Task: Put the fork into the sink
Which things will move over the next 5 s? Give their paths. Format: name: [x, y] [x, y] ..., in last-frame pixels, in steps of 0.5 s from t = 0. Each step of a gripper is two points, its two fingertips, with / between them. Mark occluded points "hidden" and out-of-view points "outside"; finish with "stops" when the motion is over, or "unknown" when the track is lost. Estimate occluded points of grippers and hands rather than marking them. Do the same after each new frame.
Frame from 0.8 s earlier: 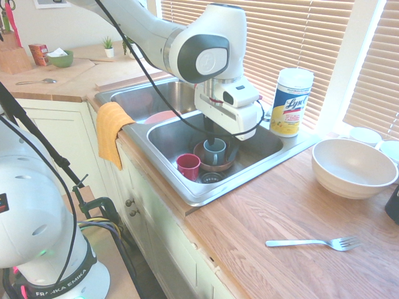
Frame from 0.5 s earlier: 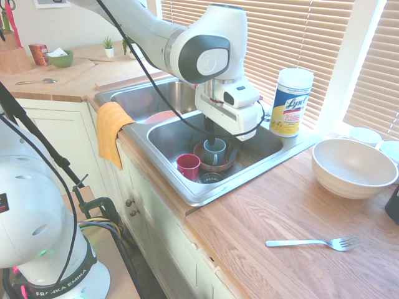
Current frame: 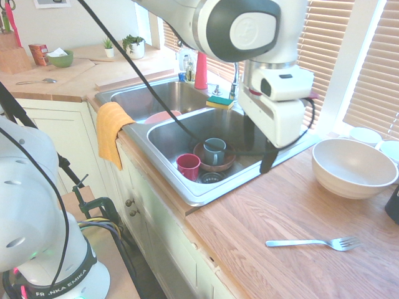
silver fork: [314, 243] [314, 243] [314, 243] [314, 243] [314, 243] [315, 241] [304, 170] [263, 143] [235, 152] [227, 169] hidden
gripper: [267, 171]/[252, 150] [303, 221]/[286, 193] [319, 248]/[301, 216] [321, 249]/[305, 221] [316, 245]/[308, 229] [312, 242]/[311, 240] [327, 185]/[327, 185] [254, 124]/[254, 124] [236, 151]/[236, 151] [229, 168]/[229, 168] [225, 180]/[225, 180]

